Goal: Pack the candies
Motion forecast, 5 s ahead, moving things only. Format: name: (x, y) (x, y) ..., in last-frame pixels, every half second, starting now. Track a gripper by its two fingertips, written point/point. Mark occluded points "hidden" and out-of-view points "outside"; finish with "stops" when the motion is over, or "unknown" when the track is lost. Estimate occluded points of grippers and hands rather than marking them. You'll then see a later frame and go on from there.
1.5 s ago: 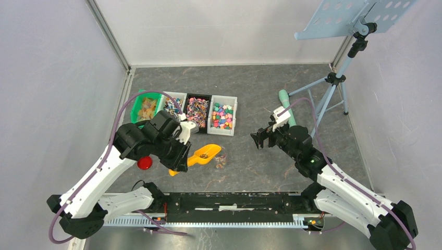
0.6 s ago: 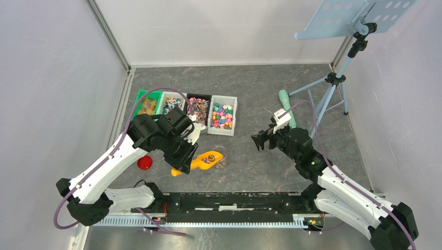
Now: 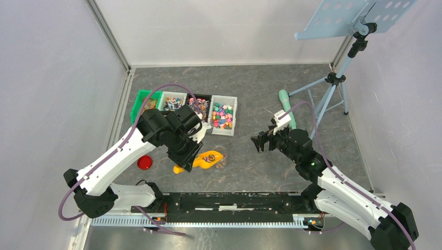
robot's left gripper: (186, 167)/(190, 170) (190, 163)/(193, 166) (190, 164)/(193, 167) (188, 165)/(191, 168) (188, 165)/(191, 167) (188, 163)/(192, 165) (189, 161)/(193, 164) (188, 160)/(192, 163) (192, 156)/(195, 159) (192, 156)/(196, 159) (194, 153)/(198, 156)
robot's right gripper: (251, 137)/(268, 127) (252, 138)/(268, 127) (249, 138)/(254, 135) (236, 145)/(236, 145) (222, 148)/(222, 148) (216, 153)/(216, 153) stops

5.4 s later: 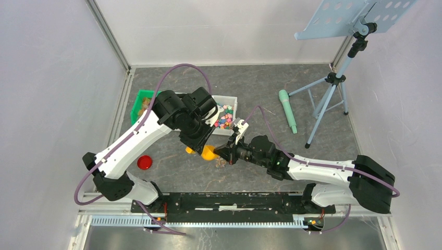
yellow plastic scoop: (204, 152) (203, 149) (198, 143) (198, 126) (178, 108) (185, 112) (192, 117) stops
robot's left gripper: (196, 149)/(200, 152) (196, 147)/(200, 150) (184, 147)/(187, 150) (181, 136)/(184, 139) (170, 118)/(175, 120) (178, 116)/(183, 117) (184, 118)/(188, 119) (185, 117)/(189, 118) (188, 116)/(191, 117) (186, 121)/(190, 122) (185, 123)/(189, 124)
robot's right gripper: (214, 151)/(214, 151) (212, 149)/(212, 149) (216, 135)/(224, 128) (230, 128)/(247, 117) (240, 141)/(258, 131) (244, 144)/(262, 132) (240, 134)/(259, 126) (232, 106)/(245, 104) (230, 107)/(240, 105) (233, 111)/(235, 111) (233, 110)/(235, 110)

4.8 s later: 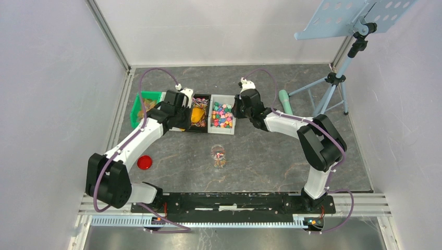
robot's left gripper: (186, 123)/(189, 124) (185, 123)/(189, 124) (186, 122)/(190, 123) (186, 125)/(190, 126) (188, 121)/(192, 122) (188, 123)/(192, 124) (189, 124)/(192, 125) (189, 126)/(192, 126) (188, 128)/(192, 128) (189, 130)/(192, 130) (188, 133)/(192, 133)

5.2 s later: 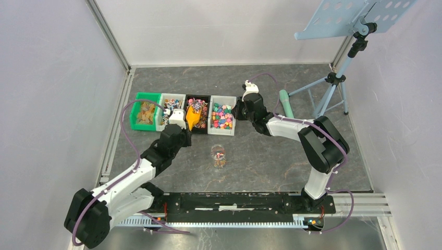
yellow plastic scoop: (192, 121) (192, 114) (191, 104) (187, 105) (189, 117) (191, 134) (194, 150) (197, 153) (198, 153) stops
robot's left gripper: (186, 132)/(190, 132) (186, 126)/(190, 126) (183, 121)/(187, 122) (177, 121)/(181, 122) (180, 139)/(184, 141) (179, 153)/(183, 156) (177, 161)/(180, 163) (179, 161)/(183, 164) stops
robot's right gripper: (233, 111)/(235, 111) (233, 111)/(235, 111) (229, 113)/(238, 112) (231, 106)/(248, 102) (244, 114)/(262, 106) (247, 116)/(265, 108) (249, 120)/(266, 112) (249, 122)/(267, 114) stops

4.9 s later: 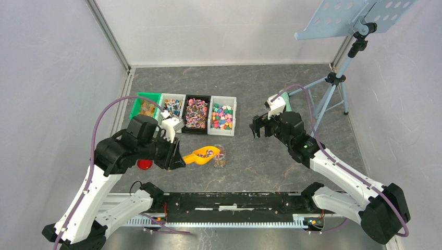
yellow plastic scoop: (199, 157) (199, 156) (200, 157) (199, 156) (199, 155) (199, 155) (199, 152) (199, 148) (198, 144) (200, 131) (194, 116)
robot's left gripper: (182, 162)/(185, 164) (183, 160)/(187, 162) (185, 160)/(188, 162) (185, 157)/(189, 159) (186, 156)/(189, 158) (188, 154)/(192, 156) (188, 152)/(192, 155) (188, 148)/(191, 151) (186, 144)/(190, 146) (182, 141)/(185, 145) (178, 128)/(182, 131)

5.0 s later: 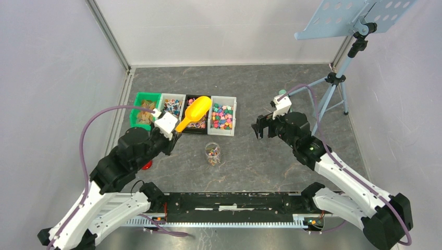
yellow plastic scoop: (193, 115) (179, 111) (167, 119) (146, 113) (142, 115) (141, 118) (142, 121) (144, 118) (146, 117) stops
robot's left gripper: (177, 129)/(181, 132) (170, 123)/(174, 125) (159, 127)/(163, 127) (140, 117)/(144, 117) (131, 118)/(136, 117) (135, 117)/(140, 117) (136, 122)/(140, 122) (139, 119)/(143, 119) (142, 124)/(146, 124) (142, 127)/(146, 127) (144, 128)/(148, 127)
robot's right gripper: (253, 124)/(271, 116) (257, 131)/(275, 123) (255, 139)/(271, 129) (256, 143)/(271, 134) (255, 150)/(270, 141) (257, 152)/(272, 142) (258, 151)/(274, 142) (261, 146)/(278, 138) (261, 145)/(278, 137) (260, 145)/(277, 137) (255, 145)/(271, 136)

